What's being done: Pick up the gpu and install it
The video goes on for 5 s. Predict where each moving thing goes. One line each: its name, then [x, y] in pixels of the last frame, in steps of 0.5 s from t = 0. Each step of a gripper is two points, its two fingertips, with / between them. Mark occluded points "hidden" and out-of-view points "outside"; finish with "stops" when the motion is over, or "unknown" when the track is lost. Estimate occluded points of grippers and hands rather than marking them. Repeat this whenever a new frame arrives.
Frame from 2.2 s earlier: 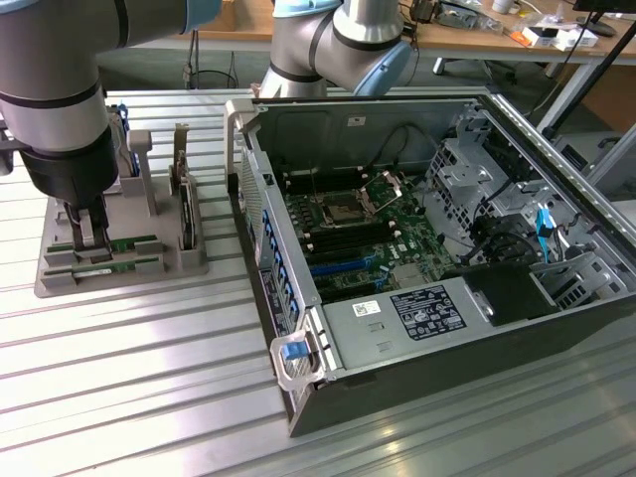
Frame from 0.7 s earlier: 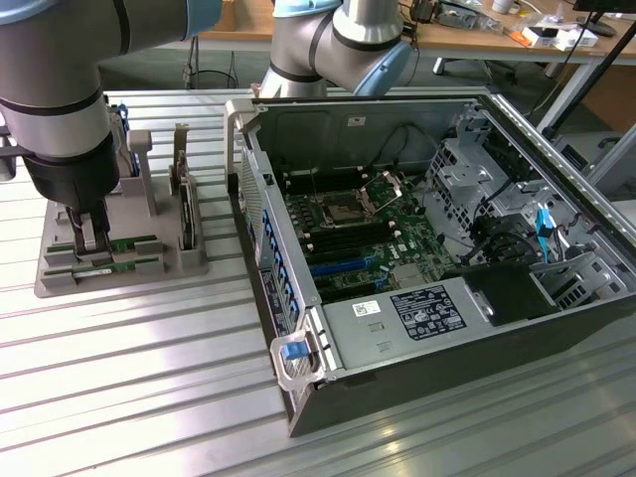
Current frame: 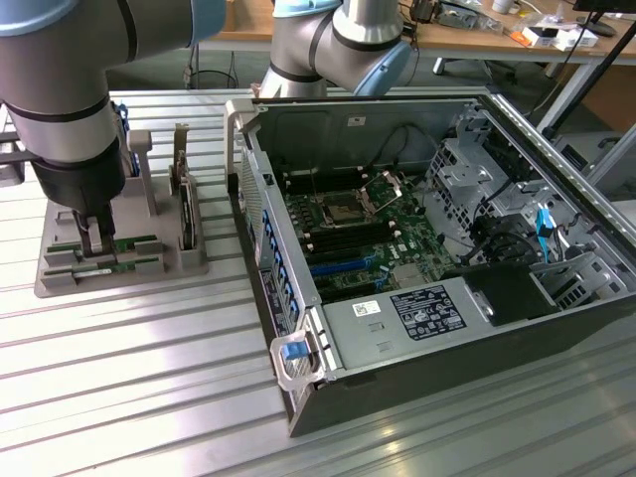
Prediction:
gripper: [108, 251]/[110, 264] [110, 251]/[112, 263] [110, 253]/[112, 265] [111, 255]/[113, 268] [113, 258]/[114, 271] [113, 260]/[115, 272] stops

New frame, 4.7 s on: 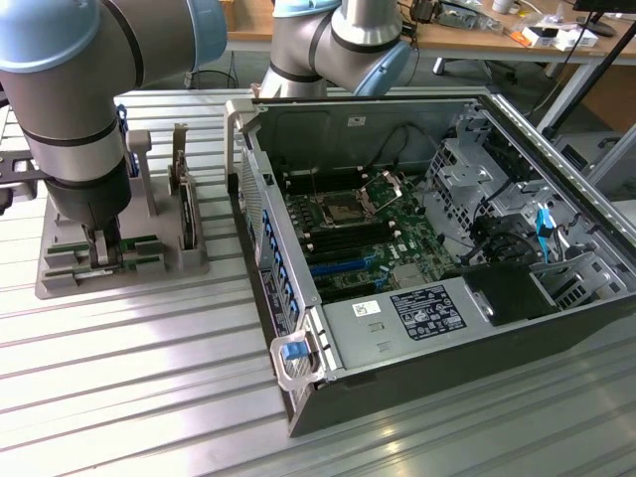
green RAM stick: [104, 269] [104, 269] [104, 267] [103, 266] [102, 265] [101, 263] [101, 261] [99, 258] [98, 256] [97, 254] [95, 251]
gripper: [114, 265]/[114, 267] [114, 264]/[114, 266] [113, 262]/[113, 264] [112, 260]/[112, 262] [112, 258]/[112, 260] [111, 257]/[111, 258] [110, 254]/[110, 256] [109, 252]/[109, 254] [108, 249]/[108, 251] [107, 246]/[107, 248] [106, 244]/[106, 246]

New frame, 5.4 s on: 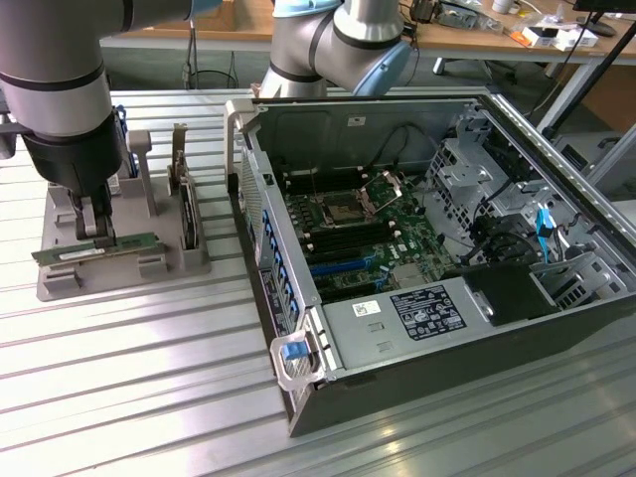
green RAM stick: [94, 249] [93, 247] [92, 244] [91, 242] [89, 239] [88, 236] [86, 233] [85, 231] [84, 228] [83, 226] [82, 223]
gripper: [105, 242]/[105, 243] [104, 238]/[104, 240] [103, 236]/[103, 237] [102, 233]/[102, 234] [101, 231]/[101, 232] [100, 228]/[100, 230] [99, 225]/[99, 226] [98, 221]/[98, 223] [96, 218]/[97, 220] stops

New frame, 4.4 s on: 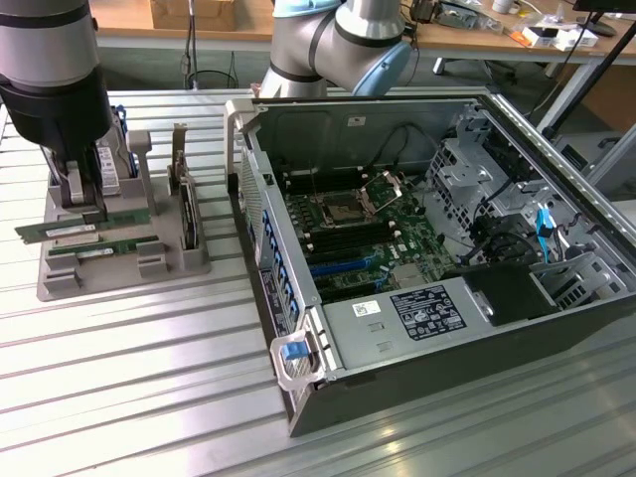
green RAM stick: [84, 227] [82, 224] [81, 221] [79, 220] [78, 217] [77, 214] [76, 212] [76, 211] [75, 210] stops
gripper: [96, 217]/[96, 218] [95, 215]/[95, 216] [94, 212]/[94, 214] [93, 209]/[93, 211] [92, 207]/[92, 208] [91, 204]/[91, 205] [91, 202]/[91, 204] [90, 201]/[90, 203] stops

